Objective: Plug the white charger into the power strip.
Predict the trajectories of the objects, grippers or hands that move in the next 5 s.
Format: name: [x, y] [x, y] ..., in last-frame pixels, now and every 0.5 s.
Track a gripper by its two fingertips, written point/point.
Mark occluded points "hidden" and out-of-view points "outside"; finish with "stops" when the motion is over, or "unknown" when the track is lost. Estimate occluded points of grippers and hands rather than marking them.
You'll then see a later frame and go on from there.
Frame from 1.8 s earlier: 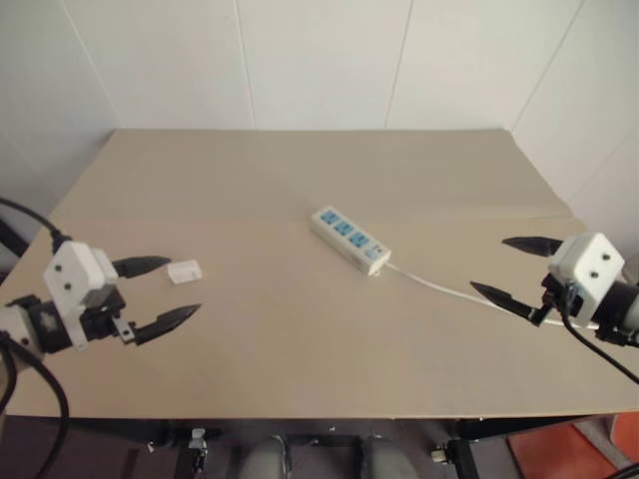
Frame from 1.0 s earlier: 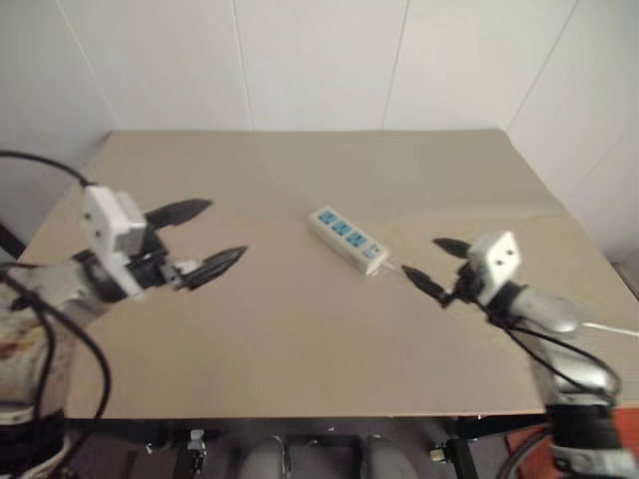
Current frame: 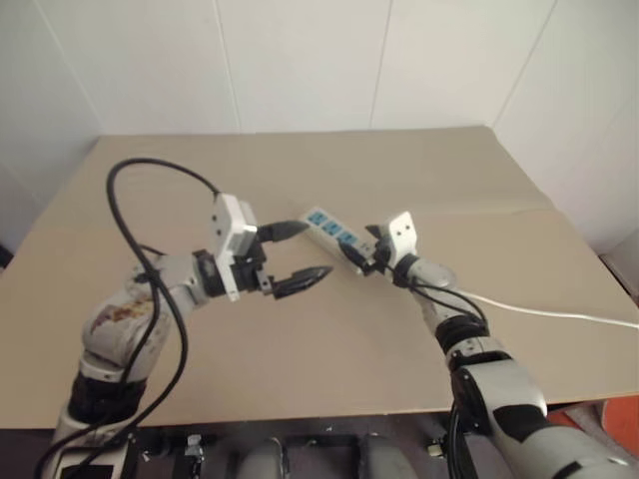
white power strip with blue sockets: [338, 239] [334, 239] [333, 239] [319, 260] [301, 298] [294, 313] [293, 312] [293, 311] [294, 309] stops
white charger: hidden hidden hidden hidden [160, 281] [160, 281] [161, 280] [162, 280] [164, 279] [167, 279] [178, 273]
left gripper: [310, 225]/[333, 267] [295, 233]/[321, 267] [288, 238]/[315, 270] [263, 235]/[290, 267] [219, 240]/[239, 277] [189, 251]/[205, 290] [172, 261]/[187, 295] [155, 270]/[169, 300] [160, 274]/[172, 300] [167, 275]/[176, 295] [182, 265]/[189, 283]
right gripper: [364, 227]/[337, 241] [359, 241]/[334, 258] [357, 241]/[333, 258] [348, 257]/[328, 282] [333, 283]/[322, 319] [325, 292]/[319, 332] stops

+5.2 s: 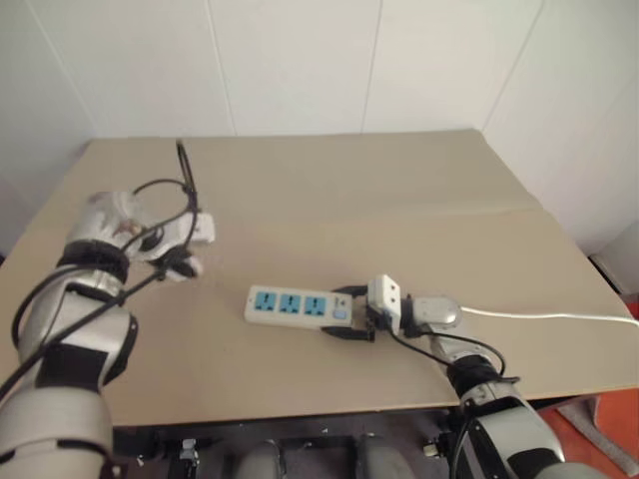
white power strip with blue sockets: [299, 308] [297, 321] [293, 323] [293, 323] [293, 323] [293, 323] [293, 323] [293, 323] [293, 323] [290, 325] [287, 329]
white charger: [185, 268] [283, 228] [308, 232] [317, 283] [321, 303] [320, 311] [316, 310] [315, 310] [313, 310] [309, 315] [304, 321]
left gripper: [190, 258]/[197, 275] [288, 213]/[297, 231] [313, 213]/[324, 231] [322, 265]/[333, 282] [326, 287]/[336, 305] [325, 296]/[334, 314] [321, 295]/[330, 312] [320, 295]/[328, 313] [318, 295]/[326, 313] [313, 301]/[321, 320] [309, 306]/[316, 326]
right gripper: [329, 290]/[321, 328] [326, 299]/[321, 338] [323, 301]/[318, 340] [323, 301]/[318, 340] [323, 301]/[318, 340] [323, 301]/[318, 340] [323, 301]/[318, 340] [323, 301]/[318, 340] [323, 301]/[318, 340] [321, 302]/[316, 341] [318, 306]/[313, 344]

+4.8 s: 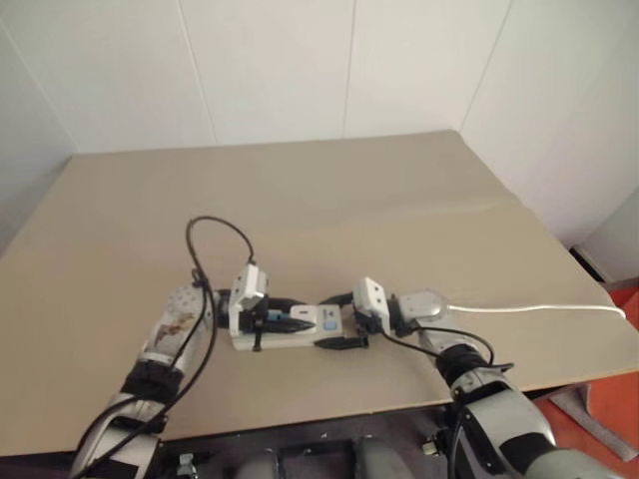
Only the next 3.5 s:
white power strip with blue sockets: [287, 327] [287, 331] [288, 331] [289, 333] [291, 333] [299, 329] [307, 324] [309, 322]
white charger: [304, 319] [304, 323] [305, 323] [306, 325] [308, 325] [316, 321] [324, 318] [326, 316]
left gripper: [309, 304]/[316, 324] [309, 308]/[316, 327] [310, 309]/[316, 328] [302, 313]/[308, 337] [297, 313]/[301, 344] [282, 294]/[286, 335] [232, 283]/[243, 321] [210, 286]/[228, 322]
right gripper: [318, 304]/[313, 343] [318, 307]/[313, 346] [318, 307]/[313, 347] [320, 309]/[315, 349] [321, 309]/[317, 350] [330, 305]/[328, 347] [417, 297]/[411, 339] [475, 287]/[459, 328]

